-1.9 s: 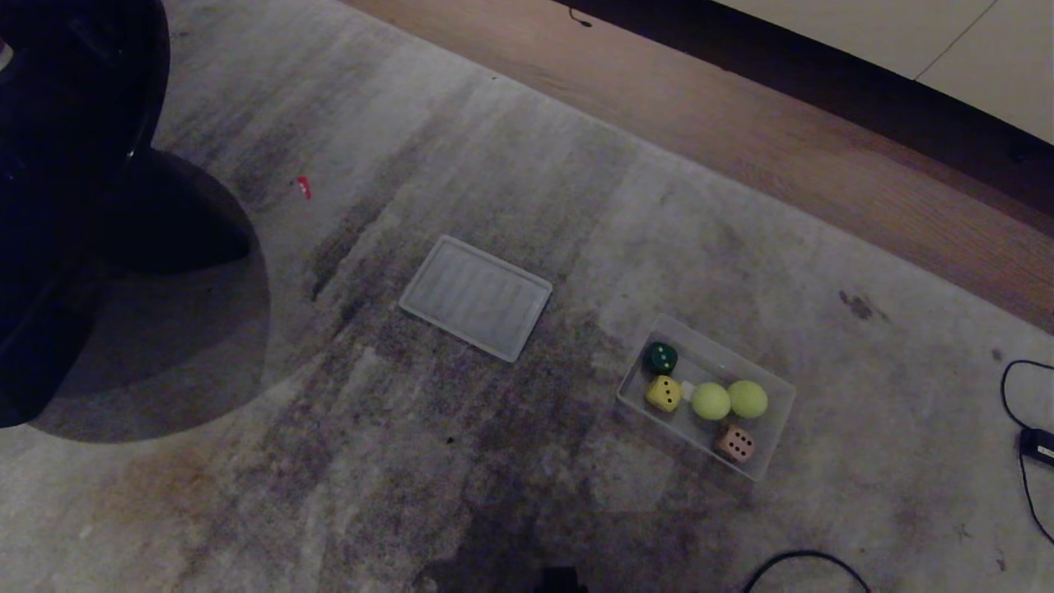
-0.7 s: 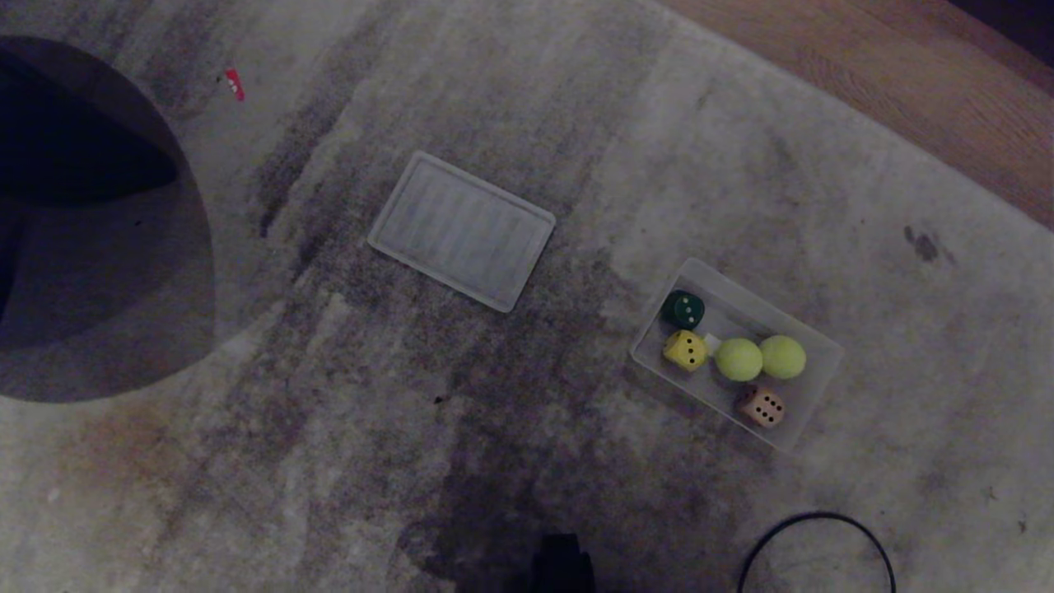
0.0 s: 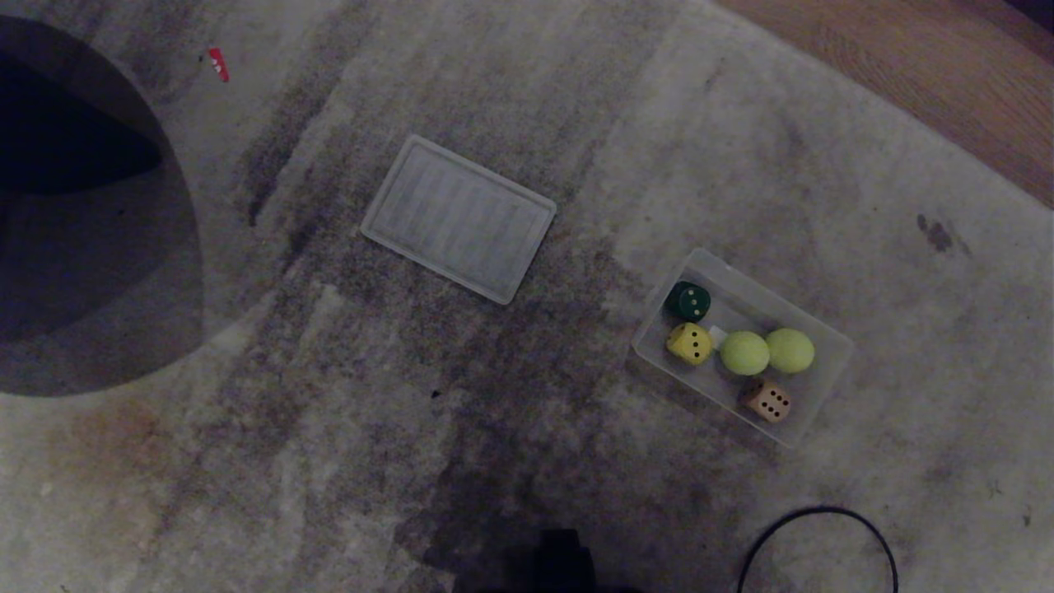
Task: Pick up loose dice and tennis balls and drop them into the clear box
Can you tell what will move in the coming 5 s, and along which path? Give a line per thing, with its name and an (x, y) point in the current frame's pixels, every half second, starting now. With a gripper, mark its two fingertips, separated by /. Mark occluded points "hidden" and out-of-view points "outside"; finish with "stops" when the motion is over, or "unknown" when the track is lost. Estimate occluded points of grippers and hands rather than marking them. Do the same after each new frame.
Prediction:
red die: hidden (965, 455) (857, 393) (742, 327) (738, 322) (741, 321) (741, 321) (741, 321) (741, 321) (741, 321) (768, 333)
translucent plastic lid: (459, 219) (459, 219) (459, 219) (459, 219) (459, 219) (459, 219) (459, 219) (459, 219) (459, 219) (459, 219) (493, 212)
tennis ball: (744, 352) (744, 352) (747, 358) (749, 364) (743, 371) (738, 376) (738, 376) (738, 376) (738, 376) (738, 376) (762, 387)
tennis ball: (789, 351) (789, 351) (791, 352) (794, 354) (787, 355) (782, 356) (782, 356) (782, 356) (782, 356) (782, 356) (809, 371)
gripper: outside (926, 435)/(935, 464) (844, 379)/(852, 405) (757, 319)/(762, 342) (840, 389)/(865, 400) (904, 441)/(942, 445) outside outside outside outside outside

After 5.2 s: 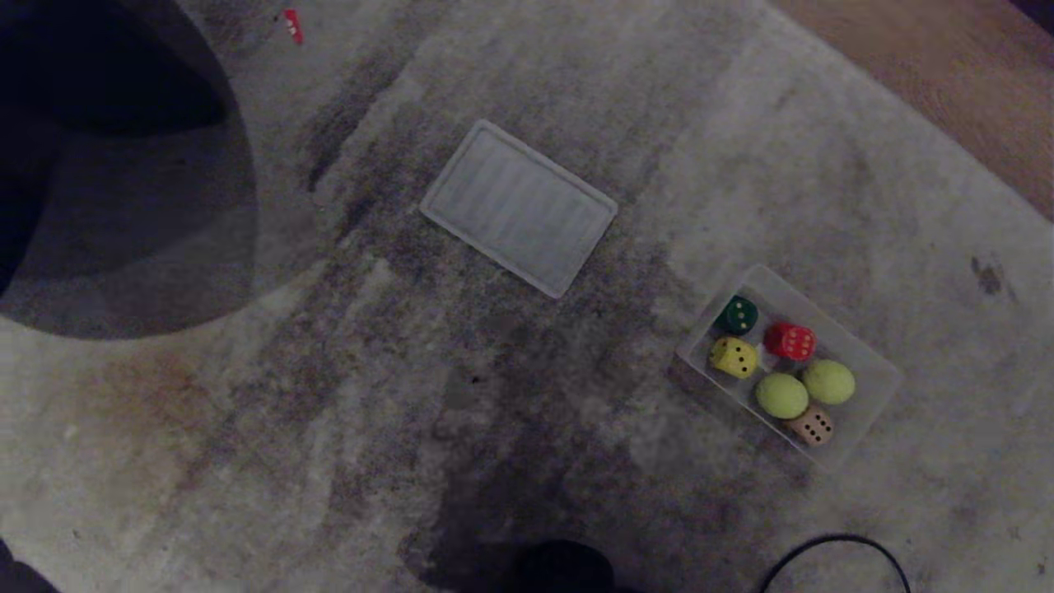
red die: (789, 341) (889, 412) (917, 439) (932, 446) (933, 467) (934, 475) (949, 467) (962, 462) stops
translucent plastic lid: (519, 208) (658, 213) (702, 223) (722, 215) (725, 236) (726, 243) (743, 221) (757, 203) stops
tennis ball: (781, 395) (871, 463) (895, 488) (907, 495) (907, 517) (907, 523) (919, 516) (929, 511) stops
tennis ball: (828, 382) (919, 460) (941, 490) (954, 497) (954, 518) (954, 525) (967, 518) (977, 513) stops
gripper: outside outside outside outside outside outside outside outside outside (971, 379)/(981, 393) (853, 298)/(866, 317)

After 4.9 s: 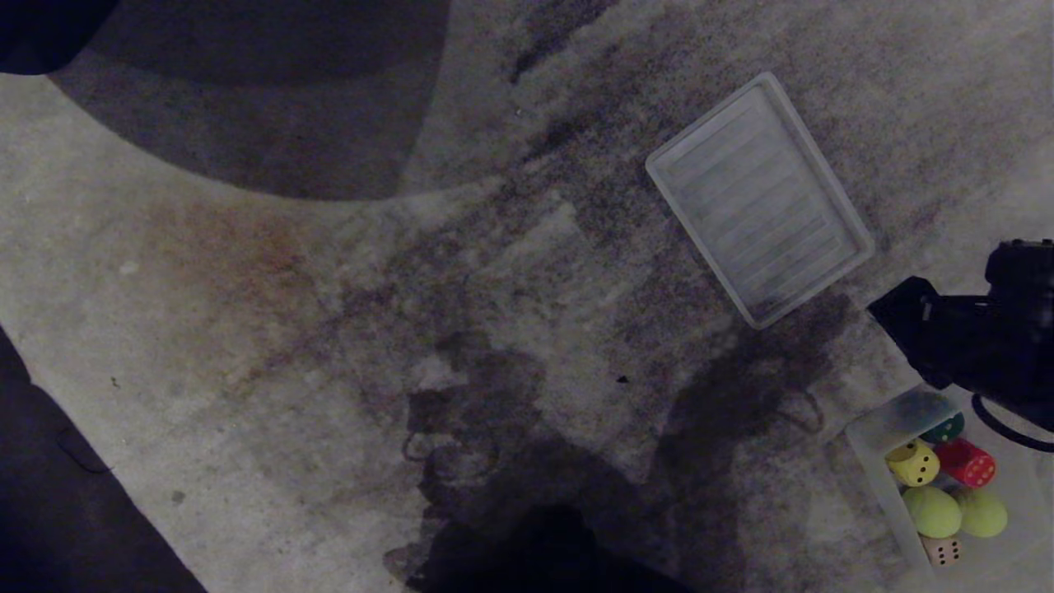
translucent plastic lid: (759, 201) (759, 201) (752, 195) (736, 187) (725, 181) (726, 182) (735, 212) (768, 253) (816, 312) (861, 452) (885, 566)
gripper: (858, 300)/(871, 318) (821, 290)/(835, 309) (817, 274)/(828, 293) (814, 253)/(821, 280) (806, 237)/(810, 268) (788, 245)/(792, 260) (800, 277)/(804, 284) (846, 313)/(848, 320) (918, 367)/(919, 373) (994, 492)/(996, 499) outside

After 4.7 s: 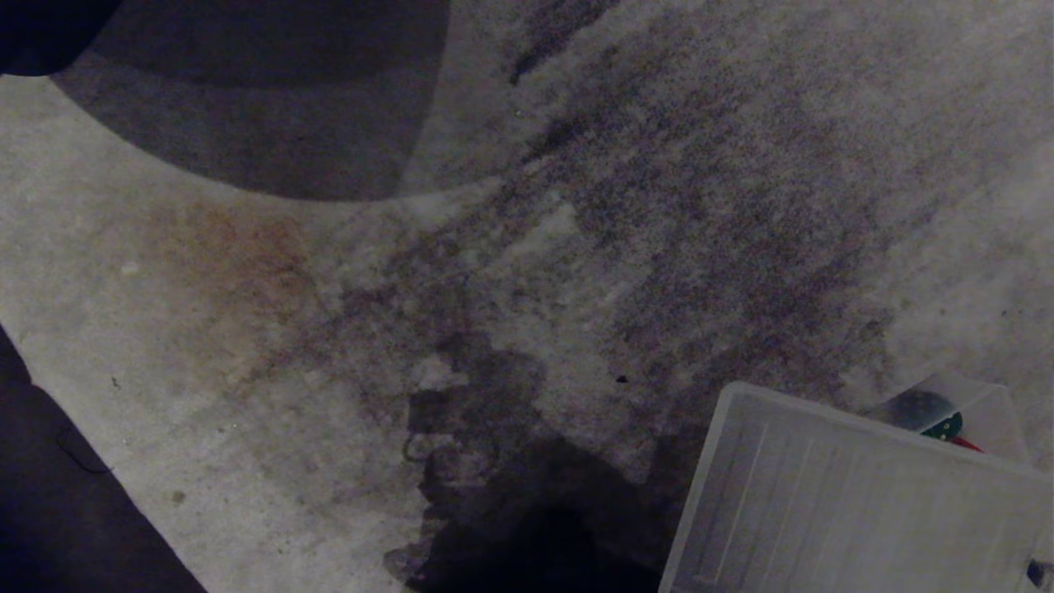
red die: (963, 461) (963, 461) (963, 461) (963, 461) (965, 452) (973, 414) (969, 374) (907, 323) (807, 258) (760, 232) (771, 222)
translucent plastic lid: (881, 539) (889, 590) stops
tennis ball: hidden (930, 511) (930, 511) (930, 511) (932, 501) (940, 464) (937, 426) (881, 380) (791, 323) (749, 301) (759, 293)
tennis ball: hidden (978, 512) (978, 512) (978, 512) (980, 503) (987, 466) (986, 428) (935, 372) (848, 303) (806, 275) (819, 267)

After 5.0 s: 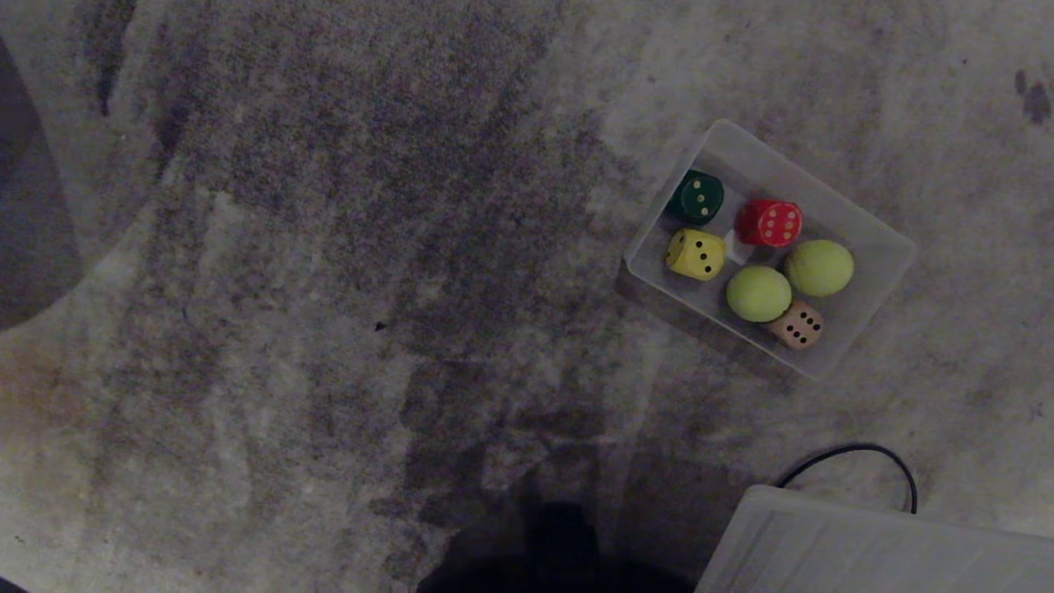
translucent plastic lid: (891, 591) (898, 540) (906, 488) (890, 397) (830, 228) (799, 222) (779, 276) (769, 298) (775, 263) stops
gripper: outside outside outside outside (901, 288)/(901, 296) (894, 305)/(894, 312) (884, 328)/(885, 333) (879, 333)/(881, 338) (883, 308)/(884, 314) (883, 305)/(884, 312) (877, 301)/(887, 314)

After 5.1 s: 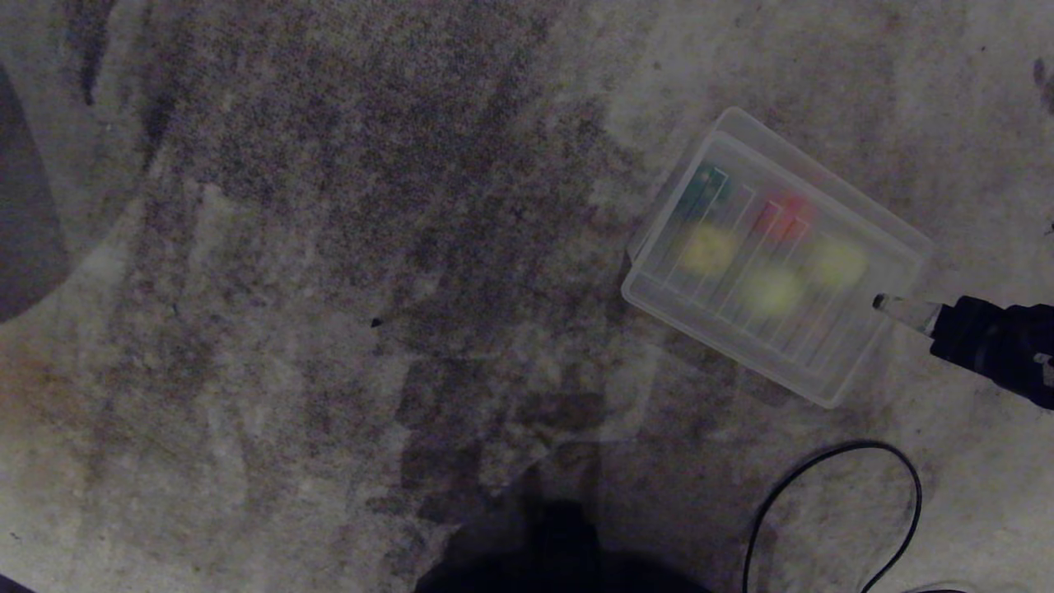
translucent plastic lid: (772, 270) (772, 270) (772, 270) (772, 270) (773, 268) (777, 257) (780, 247) stops
gripper: (875, 300)/(888, 315) (871, 371)/(903, 397) (842, 395)/(846, 403) (790, 391)/(795, 400) (775, 392)/(780, 400) (780, 385)/(785, 394) (785, 379)/(790, 387) (797, 386)/(802, 394) (850, 428)/(855, 436) (922, 479)/(929, 489) outside

